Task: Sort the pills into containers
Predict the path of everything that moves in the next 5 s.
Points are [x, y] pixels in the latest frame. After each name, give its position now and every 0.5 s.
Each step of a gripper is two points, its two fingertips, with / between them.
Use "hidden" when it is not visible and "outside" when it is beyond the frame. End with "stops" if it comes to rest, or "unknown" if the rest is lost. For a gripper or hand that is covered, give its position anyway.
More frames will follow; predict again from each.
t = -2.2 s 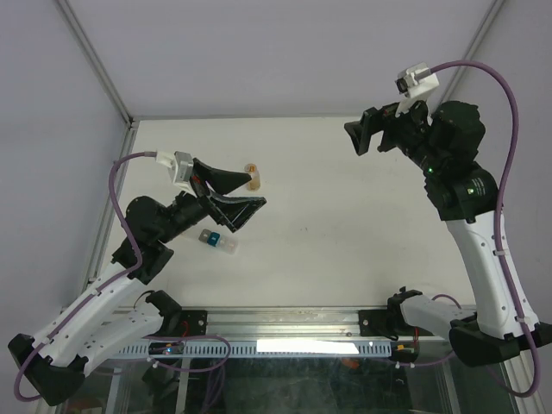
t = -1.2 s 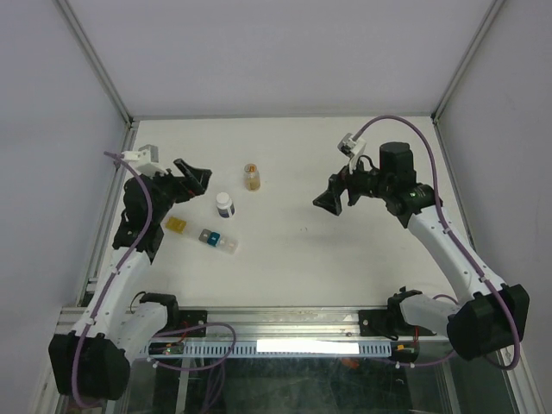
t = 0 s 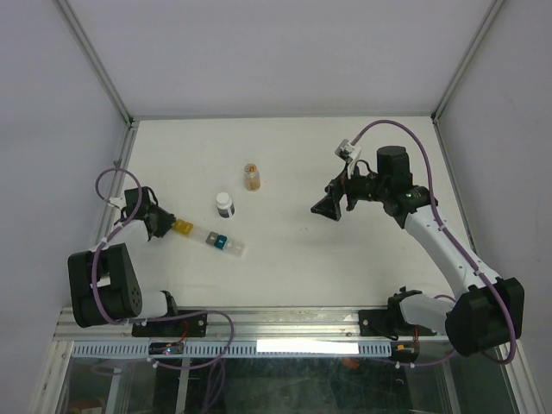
multicolored pill organizer: [209, 237] [231, 247] [244, 253] [248, 254] [255, 257] [281, 265] [301, 272] [302, 267] [303, 262] [306, 254] [308, 253]
robot's left gripper: [170, 225]/[173, 220] [200, 231]/[204, 226] [221, 235]/[227, 230] [202, 229]/[218, 217] [213, 240]/[226, 230] [244, 248]/[255, 242] [267, 248]/[280, 244] [239, 211]/[264, 209] [228, 201]/[256, 203] [245, 206]/[270, 218] [256, 218]/[274, 238]
robot's right gripper: [312, 208]/[325, 189] [311, 213]/[321, 192] [305, 248]/[306, 221] [304, 248]/[304, 220] [304, 248]/[304, 220] [307, 250]/[306, 221] [308, 283]/[305, 253] [305, 288]/[306, 259] [311, 274]/[316, 248] [325, 263]/[330, 241] [323, 262]/[322, 250]

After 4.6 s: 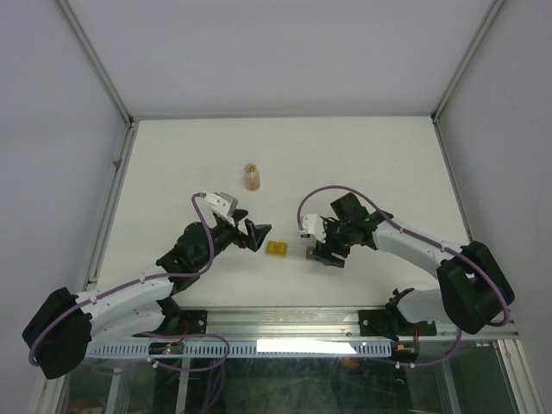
multicolored pill organizer: [307, 253] [309, 254] [329, 255] [337, 256] stops
robot's left gripper: [247, 211]/[270, 225] [259, 221]/[276, 244] [285, 244]/[289, 276] [305, 239]/[308, 270] [308, 241]/[310, 269] [311, 242]/[314, 270] [315, 248]/[316, 266] [316, 251]/[316, 264] stops
robot's right gripper: [324, 263]/[326, 243] [324, 262]/[324, 250] [352, 262]/[350, 250] [345, 264]/[340, 237] [333, 273]/[328, 246] [332, 270]/[328, 246] [331, 266]/[328, 249] [331, 263]/[330, 251] [333, 263]/[333, 251] [334, 263]/[333, 252] [335, 259]/[335, 243]

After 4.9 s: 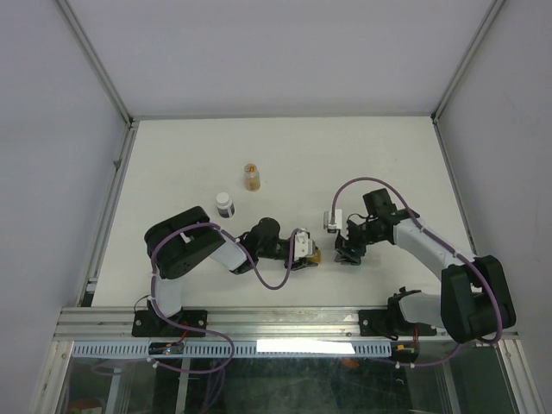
robot's left gripper: [318, 252]/[318, 264] [318, 251]/[318, 264] [318, 251]/[318, 264] [312, 245]/[314, 274] [302, 219]/[313, 249] [261, 199]/[285, 212] [233, 173]/[261, 174] [224, 180]/[254, 182] [212, 201]/[241, 198] [209, 210]/[236, 204] [215, 203]/[233, 198]
robot's right gripper: [335, 259]/[335, 244] [335, 247]/[338, 235] [336, 243]/[339, 233] [334, 243]/[339, 228] [330, 214]/[336, 196] [337, 221]/[344, 204] [338, 217]/[347, 199] [339, 215]/[348, 198] [336, 218]/[345, 200] stops

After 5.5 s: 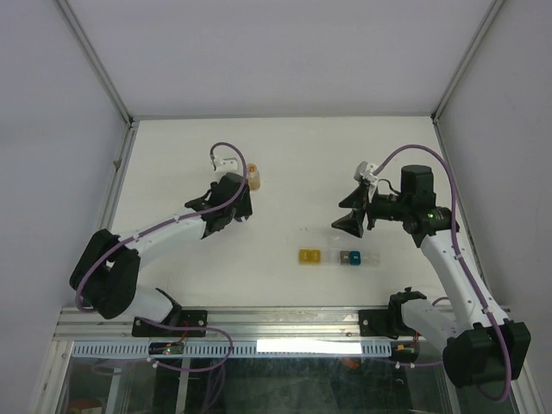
white pill bottle with dark label: [239, 210] [284, 223] [316, 232] [324, 228] [328, 227] [331, 227] [331, 233] [328, 238] [329, 243] stops
robot's left gripper: [233, 205]/[248, 204] [290, 221]/[300, 227] [315, 222]/[322, 231] [322, 220]/[332, 226] [323, 218]/[334, 223] [327, 217]/[337, 221] [320, 213]/[339, 224] [304, 216]/[317, 248] [312, 232]/[317, 262] [320, 235]/[323, 255] [321, 237]/[323, 251]
robot's right gripper: [332, 224]/[338, 205] [331, 245]/[332, 215] [331, 247]/[332, 214] [325, 246]/[327, 215] [322, 241]/[325, 214] [322, 237]/[324, 219] [321, 243]/[322, 225] [324, 250]/[323, 232] [327, 256]/[324, 238] stops

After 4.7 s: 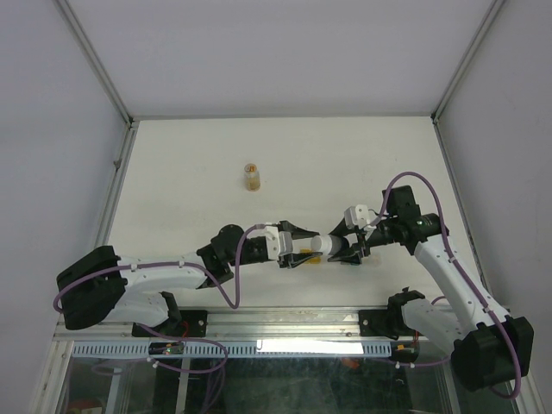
robot's left gripper: [320, 236]/[323, 252] [321, 237]/[324, 252] [321, 232]/[325, 245] [321, 229]/[325, 242] [318, 224]/[326, 248] [312, 224]/[319, 261] [317, 228]/[322, 253] [319, 230]/[323, 250] [321, 235]/[323, 247] [318, 234]/[325, 240] [304, 220]/[321, 245]

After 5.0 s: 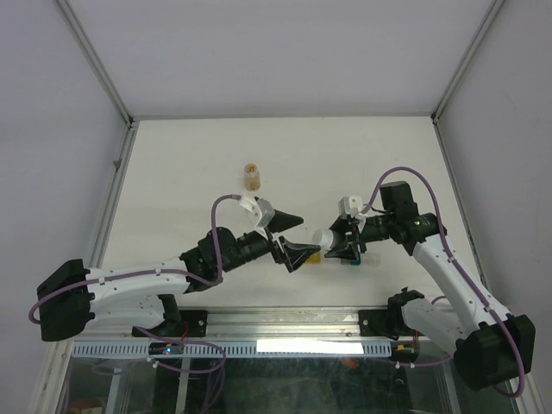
robot's left gripper: [303, 220]/[320, 246] [312, 221]/[319, 253] [320, 231]/[323, 246] [321, 234]/[325, 242] [311, 224]/[326, 243] [304, 225]/[313, 260] [318, 227]/[322, 250] [321, 235]/[323, 248] [319, 232]/[324, 239] [315, 229]/[327, 240] [301, 222]/[312, 253]

